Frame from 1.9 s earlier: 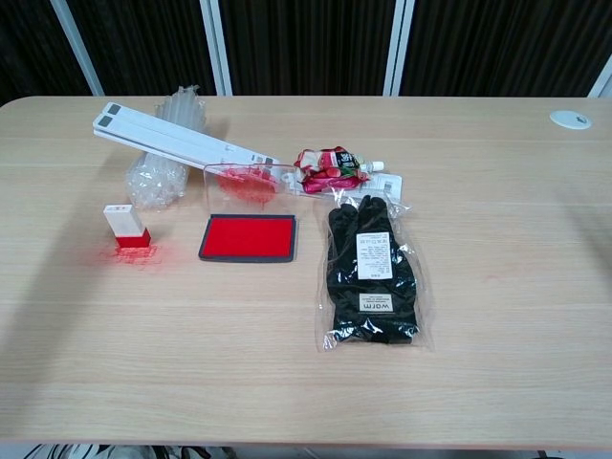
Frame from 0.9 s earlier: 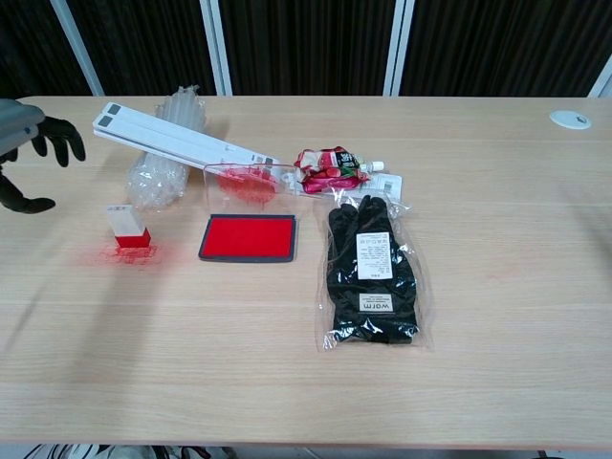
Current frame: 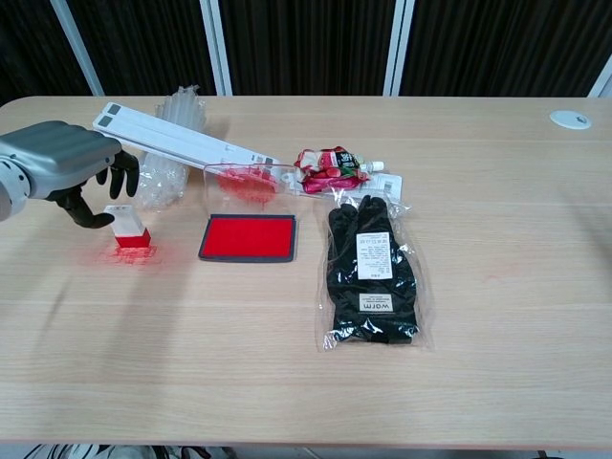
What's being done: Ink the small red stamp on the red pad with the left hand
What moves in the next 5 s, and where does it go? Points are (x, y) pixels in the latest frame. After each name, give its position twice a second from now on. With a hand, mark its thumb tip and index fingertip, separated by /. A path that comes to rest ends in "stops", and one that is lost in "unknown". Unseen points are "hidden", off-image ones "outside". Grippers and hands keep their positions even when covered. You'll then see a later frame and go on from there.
small red and white stamp: (128, 226) (128, 226) (128, 226) (128, 226) (131, 224) (160, 216) (206, 207) (232, 219) stops
left robot hand: (113, 218)/(131, 195) (120, 230)/(135, 209) (122, 233)/(136, 213) (123, 232)/(136, 214) (127, 228)/(139, 211) (157, 220)/(169, 204) (203, 211)/(216, 194) (229, 224)/(243, 206) stops

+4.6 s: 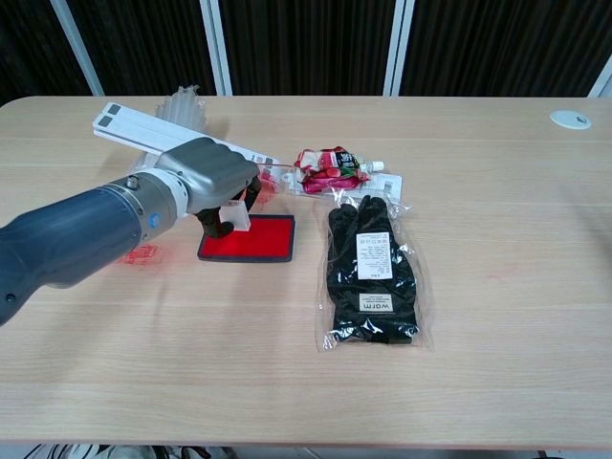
small red and white stamp: (234, 221) (235, 220) (234, 217) (232, 219) (230, 221) (219, 210) (186, 207) (141, 222) (136, 235) stops
left robot hand: (232, 227)/(246, 209) (232, 225)/(246, 208) (231, 222)/(246, 205) (230, 225)/(244, 208) (229, 229)/(243, 212) (218, 216)/(232, 199) (183, 213)/(197, 196) (138, 228)/(152, 211) (133, 240)/(147, 224) (135, 244)/(149, 228) (135, 245)/(149, 229)

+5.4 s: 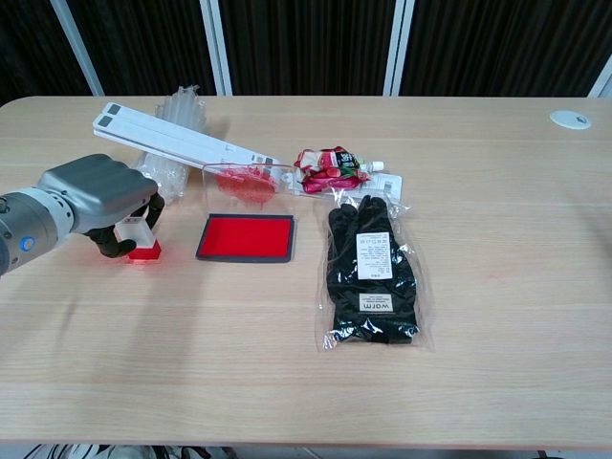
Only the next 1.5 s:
left robot hand: (135, 245)/(149, 229) (135, 243)/(150, 228) (131, 251)/(157, 216) (112, 245)/(156, 182)

